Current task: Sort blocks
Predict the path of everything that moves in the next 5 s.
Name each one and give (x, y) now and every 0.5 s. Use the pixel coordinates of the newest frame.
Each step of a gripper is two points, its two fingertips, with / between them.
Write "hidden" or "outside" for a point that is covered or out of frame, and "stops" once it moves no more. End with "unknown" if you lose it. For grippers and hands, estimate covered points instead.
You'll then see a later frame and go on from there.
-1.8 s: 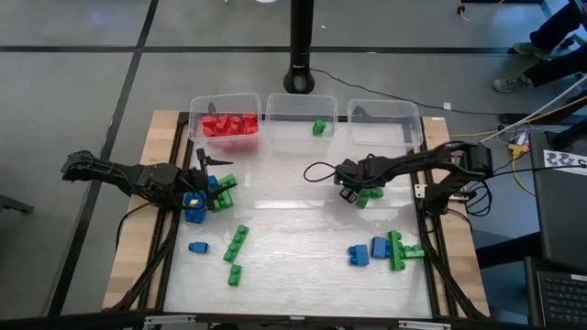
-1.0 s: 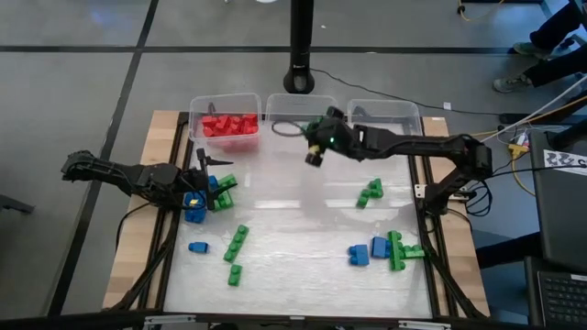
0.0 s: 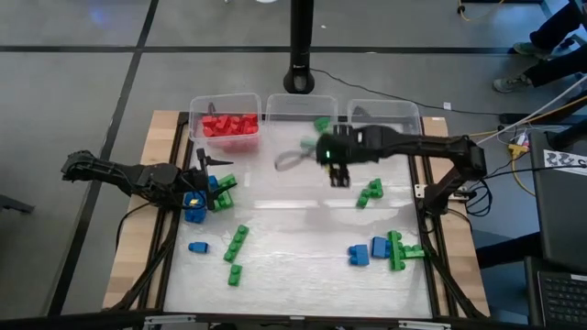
small green block: (363, 198) hidden hidden hidden hidden hidden hidden hidden (300, 125) stops
robot's right gripper: (329, 167)/(330, 148) (365, 204)/(361, 187) (370, 203)/(362, 188) (366, 204)/(358, 192) (360, 201)/(357, 195) (332, 180)/(330, 173) (313, 116)/(315, 108) (309, 103)/(312, 94) (318, 128)/(321, 108) (344, 184)/(345, 164) (377, 196)/(387, 182)

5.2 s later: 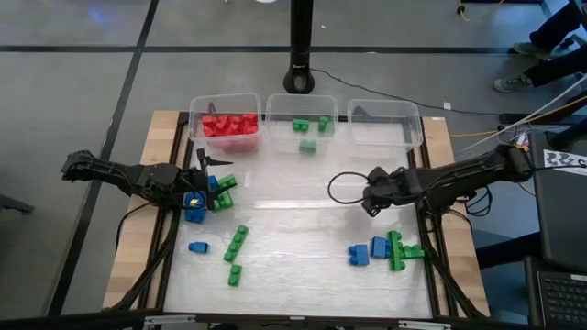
small green block: hidden hidden (374, 188) (371, 187) (352, 180) (329, 156) (320, 148) (312, 140) (305, 134) stops
robot's left gripper: (233, 164)/(237, 183) (233, 164)/(237, 183) (233, 164)/(237, 183) (233, 164)/(237, 183) (233, 164)/(237, 183) (233, 164)/(237, 183) (236, 172)/(237, 192) (236, 171)/(237, 191) (242, 172)/(245, 190) (226, 174)/(234, 189) (223, 177)/(233, 190)
robot's right gripper: (370, 197)/(382, 186) (370, 193)/(387, 181) (369, 189)/(386, 179) (374, 188)/(381, 184) (344, 184)/(350, 177) (323, 148)/(329, 138) (317, 106)/(323, 97) (311, 115)/(319, 100) (320, 155)/(320, 133) (317, 218)/(316, 196) (321, 247)/(318, 225)

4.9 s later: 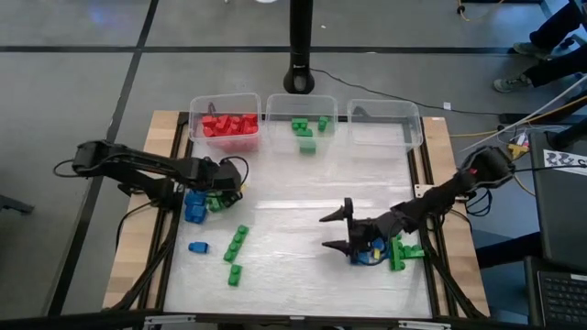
small green block: hidden hidden hidden (287, 148) (292, 126) (286, 130) stops
long green block: (236, 243) (236, 243) (236, 243) (236, 243) (236, 243) (236, 243) (236, 243) (236, 243) (236, 243) (236, 243) (240, 226)
robot's left gripper: (223, 175)/(232, 188) (222, 180)/(230, 191) (233, 180)/(237, 188) (281, 155)/(284, 164) (294, 120)/(299, 128) (285, 113)/(293, 123) (271, 170)/(275, 185) (242, 217)/(250, 230) (232, 233)/(243, 243) (235, 237)/(245, 247) (241, 229)/(244, 235)

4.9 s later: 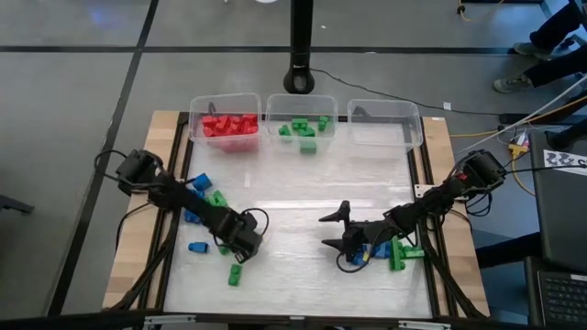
long green block: (232, 236) (271, 188) (277, 154) (283, 120) (281, 124) (278, 135) stops
robot's left gripper: (239, 232)/(243, 238) (269, 188)/(271, 195) (291, 110)/(296, 118) (285, 97)/(293, 104) (278, 117)/(286, 131) (238, 166)/(245, 179) (215, 195)/(223, 206) (216, 202)/(221, 215) (219, 201)/(221, 215) (218, 202)/(223, 214) (242, 203)/(244, 216)

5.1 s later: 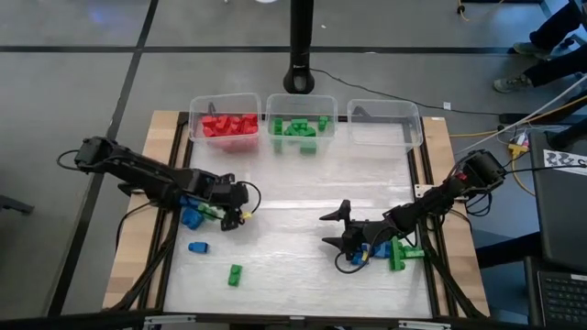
small green block: hidden hidden hidden hidden hidden (277, 111) (287, 107) hidden (317, 128) stops
robot's left gripper: (242, 200)/(244, 214) (233, 187)/(235, 201) (231, 186)/(234, 199) (240, 190)/(242, 199) (275, 149)/(279, 159) (275, 105)/(281, 113) (286, 106)/(292, 114) (281, 101)/(291, 115) (253, 161)/(259, 178) (223, 198)/(227, 216) (214, 204)/(214, 221)

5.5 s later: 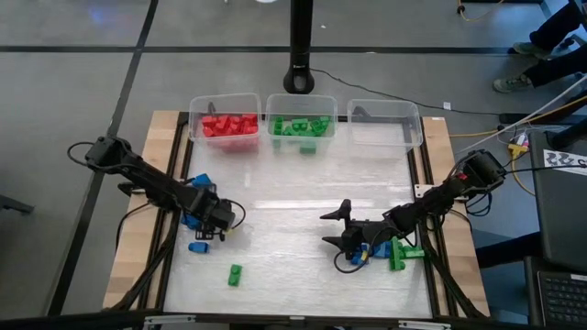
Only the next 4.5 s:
small green block: hidden hidden hidden hidden (288, 149) (286, 135) (285, 122) (291, 129) stops
robot's left gripper: (213, 205)/(212, 221) (214, 211)/(213, 219) (219, 213)/(218, 220) (253, 205)/(252, 212) (289, 159)/(290, 167) (289, 116)/(293, 122) (285, 107)/(293, 118) (282, 135)/(287, 150) (261, 199)/(263, 215) (234, 246)/(241, 258)

